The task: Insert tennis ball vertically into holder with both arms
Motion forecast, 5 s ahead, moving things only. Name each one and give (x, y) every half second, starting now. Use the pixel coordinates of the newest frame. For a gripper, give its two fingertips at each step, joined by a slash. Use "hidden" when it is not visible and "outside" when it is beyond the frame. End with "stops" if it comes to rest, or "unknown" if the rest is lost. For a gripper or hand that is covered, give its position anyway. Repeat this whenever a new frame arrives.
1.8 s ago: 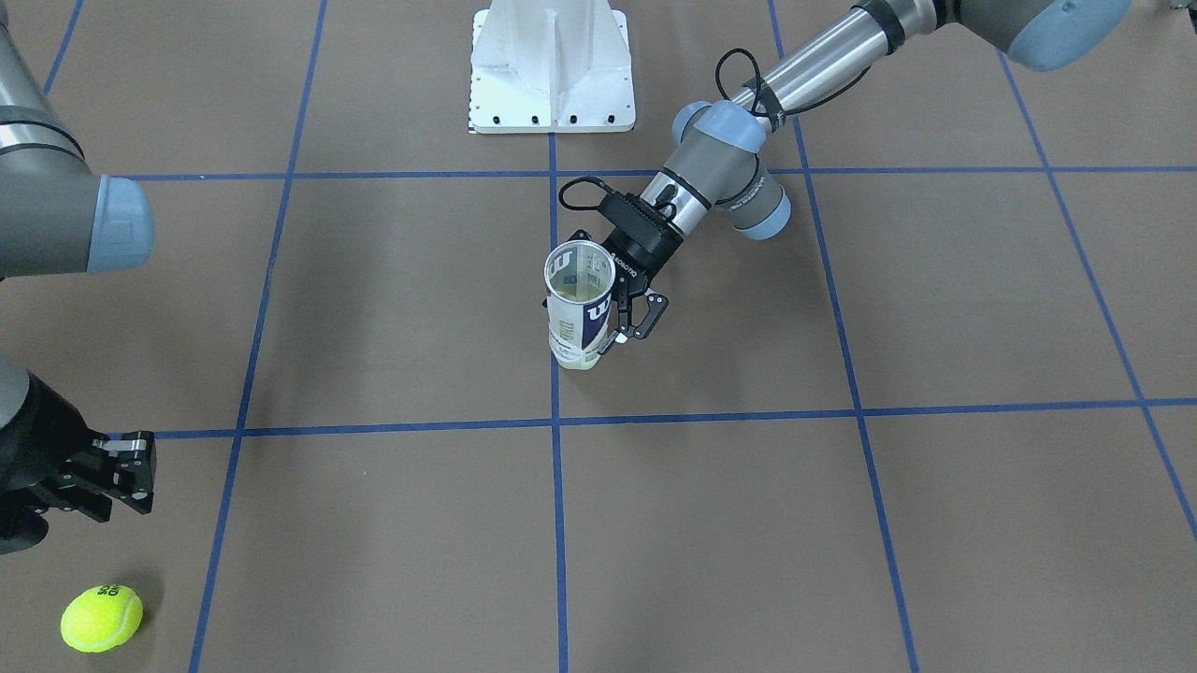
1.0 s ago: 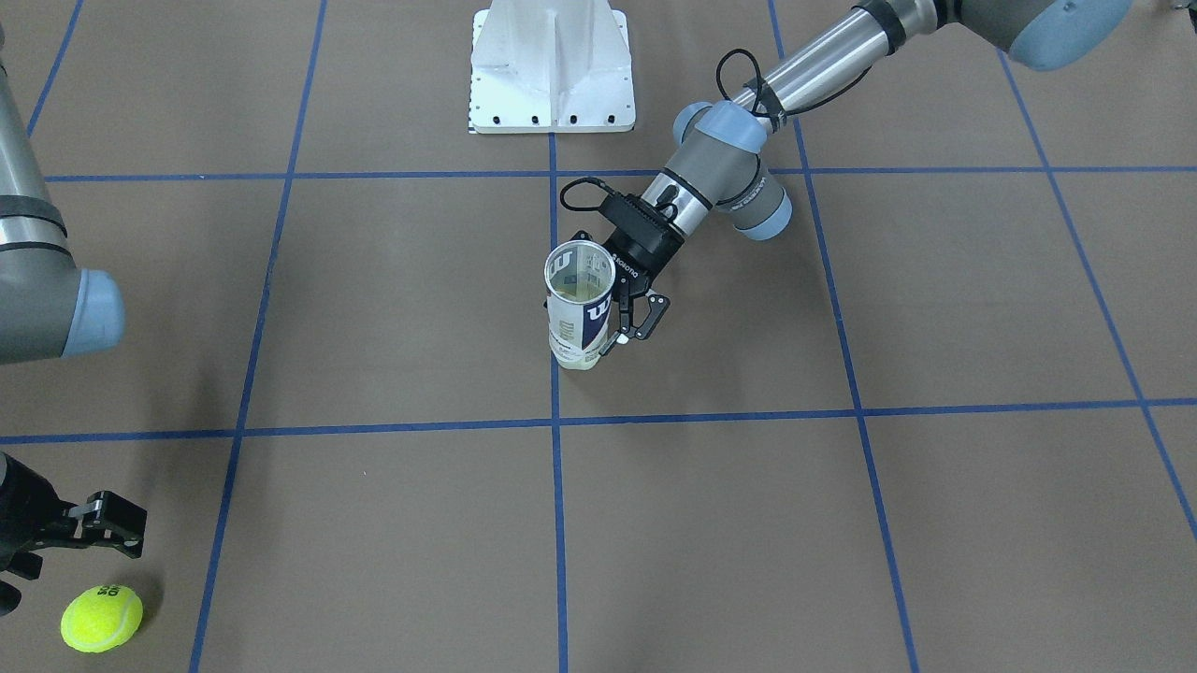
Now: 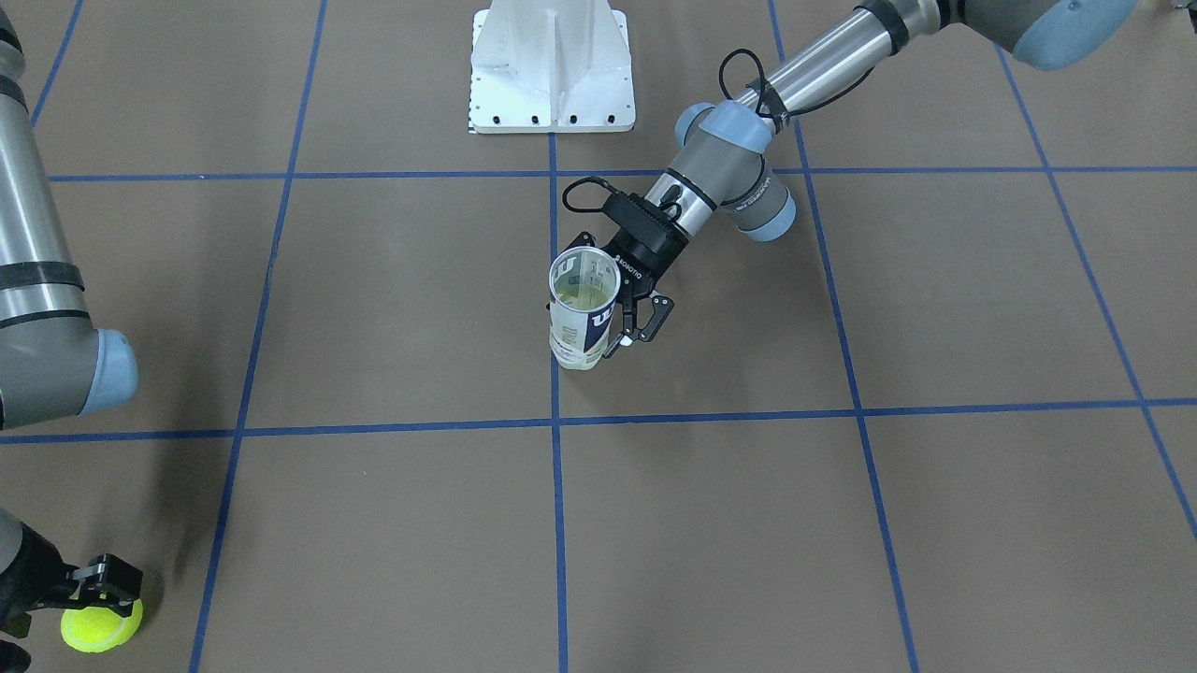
yellow tennis ball: (101, 617) (95, 628) (89, 639) (83, 650) (161, 594) (246, 534) (322, 476) (391, 414) (473, 332) (551, 283) (589, 266)
robot's right gripper: (127, 614)/(32, 632) (145, 602)/(54, 619) (137, 606)/(65, 619) (121, 637)/(54, 649) (171, 603)/(102, 616) (259, 540)/(194, 549) (368, 464)/(306, 473) (466, 374)/(407, 384) (511, 322)/(453, 335) (598, 270)/(540, 284) (634, 247)/(579, 257)

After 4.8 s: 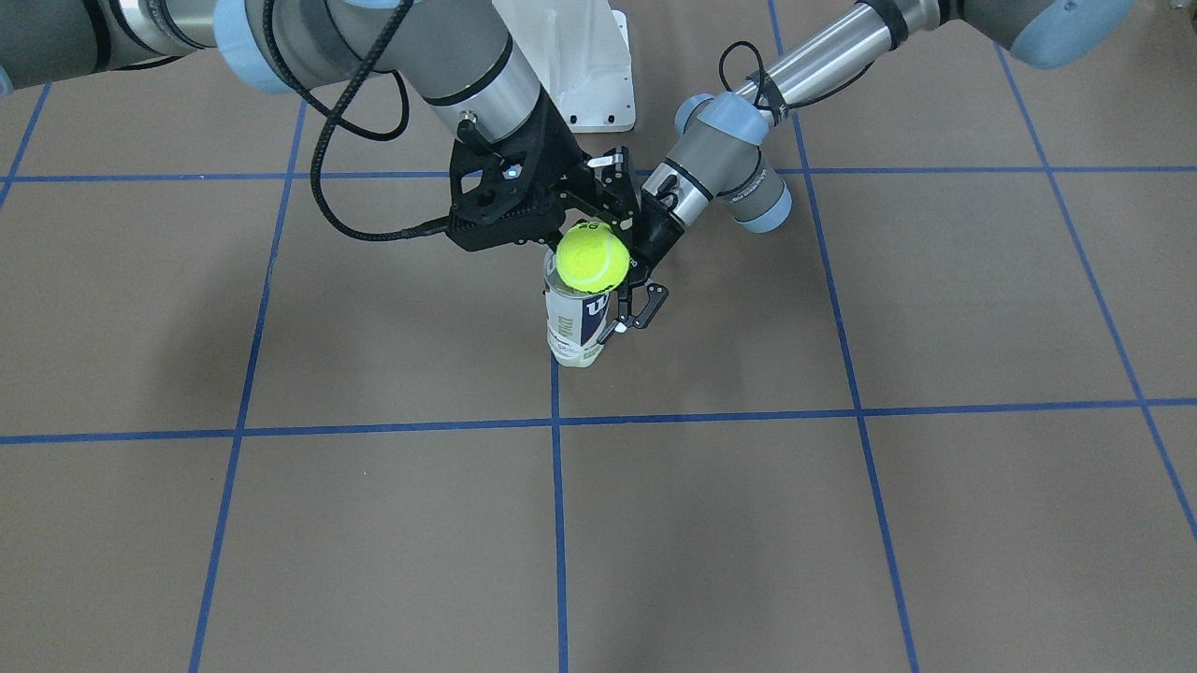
yellow tennis ball: (591, 258) (587, 274) (582, 289) (579, 301) stops
robot's left gripper: (596, 341)/(547, 297) (597, 342)/(548, 297) (601, 343)/(552, 299) (603, 343)/(554, 299) (604, 343)/(555, 299) (617, 332)/(568, 288) (670, 295)/(623, 249) (758, 286)/(713, 237) (933, 356)/(867, 321) (1124, 400)/(1042, 377) outside/(1137, 354)
robot's right gripper: (631, 251)/(575, 264) (630, 246)/(576, 255) (633, 240)/(565, 250) (636, 230)/(557, 241) (638, 220)/(558, 232) (635, 215)/(555, 227) (621, 215)/(540, 226) (558, 187)/(472, 196) (409, 187)/(321, 196) (143, 253)/(42, 273) outside

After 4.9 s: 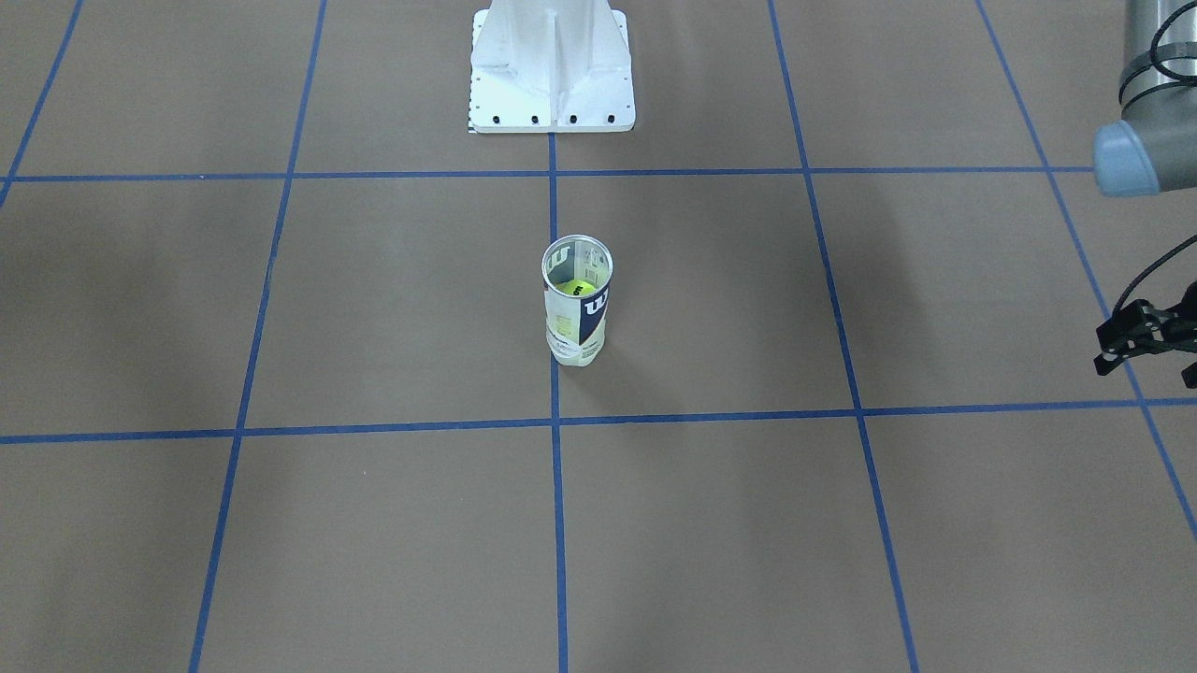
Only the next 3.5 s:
robot's left gripper: outside/(1118, 363) outside outside outside outside outside stops

